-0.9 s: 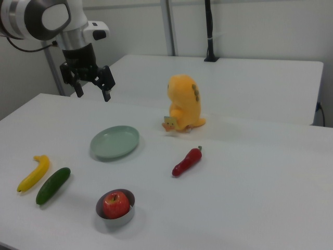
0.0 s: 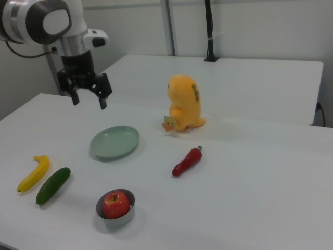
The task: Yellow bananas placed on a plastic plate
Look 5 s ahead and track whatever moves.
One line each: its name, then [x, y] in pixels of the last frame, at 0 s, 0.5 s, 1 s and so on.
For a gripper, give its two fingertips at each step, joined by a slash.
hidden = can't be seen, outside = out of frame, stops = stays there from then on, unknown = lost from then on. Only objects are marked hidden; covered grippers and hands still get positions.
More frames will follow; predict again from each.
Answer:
yellow banana: [35, 174] [35, 174] [35, 174] [35, 174] [36, 174] [37, 174] [47, 159] [58, 140] [76, 136] [97, 136] [116, 136]
gripper: [104, 108]/[79, 104] [60, 124]/[33, 123] [33, 148]/[7, 147] [36, 165]/[13, 162] [47, 175]/[26, 172] [44, 180]/[35, 179] [44, 178]/[37, 177] [60, 148]/[54, 146] [96, 126]/[89, 125] [117, 135]/[110, 134] [122, 141]/[116, 140]

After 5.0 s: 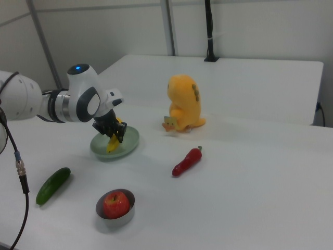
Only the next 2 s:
gripper: [122, 141]/[115, 140] [129, 139]/[111, 137] [129, 112]/[108, 110] [116, 102]/[94, 97] [107, 112]/[86, 104]

